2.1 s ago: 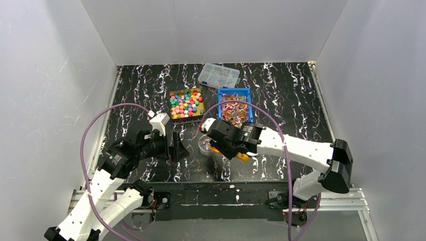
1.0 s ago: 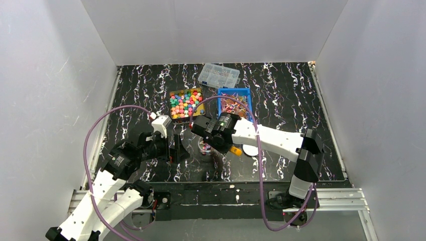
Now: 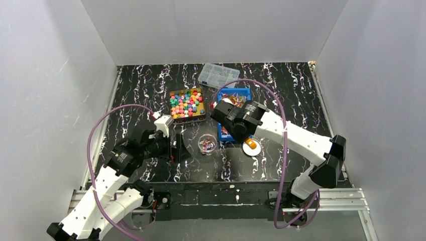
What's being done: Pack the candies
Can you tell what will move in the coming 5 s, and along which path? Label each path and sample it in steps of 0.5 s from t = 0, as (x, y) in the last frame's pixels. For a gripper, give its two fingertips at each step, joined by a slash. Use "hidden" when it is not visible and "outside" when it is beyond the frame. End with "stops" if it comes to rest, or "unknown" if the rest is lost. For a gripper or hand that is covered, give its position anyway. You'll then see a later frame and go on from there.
orange scoop: (238, 132) (240, 130) (240, 129) (238, 128) (237, 127) (236, 126) (236, 125) (236, 123) (236, 120) (239, 118) (241, 123)
robot's right gripper: (241, 138)/(246, 134) (243, 133)/(248, 130) (243, 134)/(248, 132) (239, 133)/(245, 131) (239, 132)/(244, 130) (236, 128)/(241, 126) (236, 127)/(241, 126) (235, 125)/(240, 124) (235, 122)/(240, 120) (239, 120)/(244, 118) (243, 130)/(248, 128)

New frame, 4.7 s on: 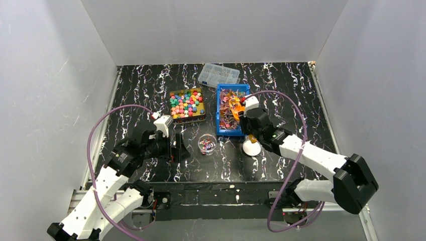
orange scoop: (241, 118) (242, 128) (236, 134) (231, 141) (225, 147) (223, 145) (228, 141) (234, 137) (239, 134) (247, 134) (252, 135)
robot's left gripper: (175, 151)/(190, 155) (174, 150)/(190, 155) (171, 148)/(187, 153) (169, 148)/(185, 152) (168, 148)/(184, 152) (169, 148)/(184, 153) (169, 148)/(185, 153) (171, 147)/(187, 151) (170, 131)/(186, 132) (182, 119)/(196, 118) (202, 116)/(211, 113)
robot's right gripper: (241, 122)/(246, 120) (242, 132)/(247, 129) (233, 146)/(237, 141) (229, 152)/(233, 147) (228, 153)/(231, 148) (227, 151)/(231, 146) (228, 150)/(231, 145) (232, 147)/(236, 143) (235, 140)/(240, 136) (240, 138)/(245, 134) (248, 137)/(254, 134)

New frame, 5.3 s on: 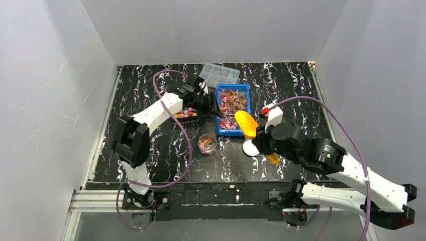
orange scoop: (255, 135) (258, 137) (258, 136) (259, 132) (256, 130) (242, 128) (229, 128) (226, 128) (228, 128) (229, 130) (229, 132)
blue bin of wrapped candies: (233, 110) (236, 110) (245, 107) (248, 103) stops
square tin of colourful candies: (187, 105) (187, 105) (187, 105) (187, 105) (187, 105) (187, 105) (187, 105) (187, 105) (187, 105) (189, 108) (193, 118)
robot's left gripper: (215, 120)/(222, 118) (223, 121)/(227, 120) (241, 121)/(244, 120) (243, 119)/(249, 118) (221, 108)/(231, 108) (179, 103)/(192, 102) (162, 105)/(174, 102) (165, 111)/(176, 108) (169, 111)/(176, 110) (172, 113)/(172, 113) (173, 119)/(173, 119)
robot's right gripper: (253, 140)/(258, 137) (255, 141)/(260, 139) (255, 141)/(261, 138) (256, 136)/(262, 134) (253, 134)/(259, 132) (237, 132)/(243, 129) (225, 133)/(231, 130) (225, 133)/(230, 130) (226, 132)/(231, 129) (228, 134)/(234, 130) (229, 136)/(234, 132)

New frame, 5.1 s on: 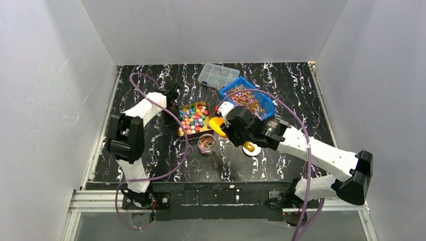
orange scoop: (229, 132) (232, 134) (233, 135) (231, 138) (229, 139) (226, 140) (224, 140) (222, 136) (220, 133) (216, 130) (212, 131)
square tin of colourful candies: (194, 120) (199, 132) (201, 136) stops
small clear round jar: (208, 144) (210, 156) (212, 162) stops
robot's left gripper: (179, 130)/(179, 130) (183, 145)/(183, 145) (185, 145)/(187, 144) (185, 140)/(194, 138) (190, 139)/(200, 138) (192, 139)/(201, 139) (195, 137)/(203, 136) (184, 128)/(196, 128) (167, 131)/(181, 132) (165, 146)/(183, 148) (168, 147)/(184, 150)
robot's right gripper: (230, 138)/(234, 134) (234, 138)/(238, 134) (234, 140)/(238, 134) (233, 142)/(235, 136) (227, 144)/(229, 138) (223, 146)/(225, 140) (224, 143)/(226, 138) (219, 136)/(221, 131) (223, 136)/(226, 131) stops

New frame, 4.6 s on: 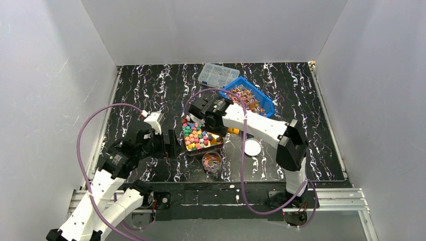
orange scoop: (215, 129) (211, 131) (207, 132) (205, 135) (205, 138) (210, 138) (217, 139) (225, 147) (233, 165) (232, 166) (227, 165)
robot's right gripper: (225, 133)/(227, 128) (224, 135)/(226, 130) (218, 137)/(220, 131) (208, 141)/(210, 136) (208, 141)/(210, 136) (211, 141)/(214, 136) (217, 143)/(221, 138) (228, 154)/(231, 149) (236, 172)/(240, 167) (236, 171)/(240, 166) (232, 170)/(235, 165)

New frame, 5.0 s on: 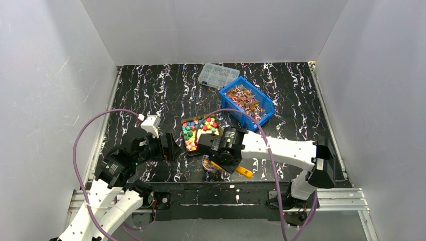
orange scoop: (227, 165) (226, 163) (221, 149) (216, 139) (210, 136) (205, 136) (203, 139) (201, 143) (204, 143) (206, 141) (208, 139)
robot's right gripper: (232, 170)/(235, 165) (231, 169)/(235, 163) (225, 155)/(229, 150) (222, 147)/(225, 141) (226, 136)/(227, 130) (224, 136)/(225, 130) (223, 139)/(222, 133) (213, 144)/(213, 138) (210, 145)/(210, 139) (211, 144)/(213, 139) (214, 141)/(216, 137)

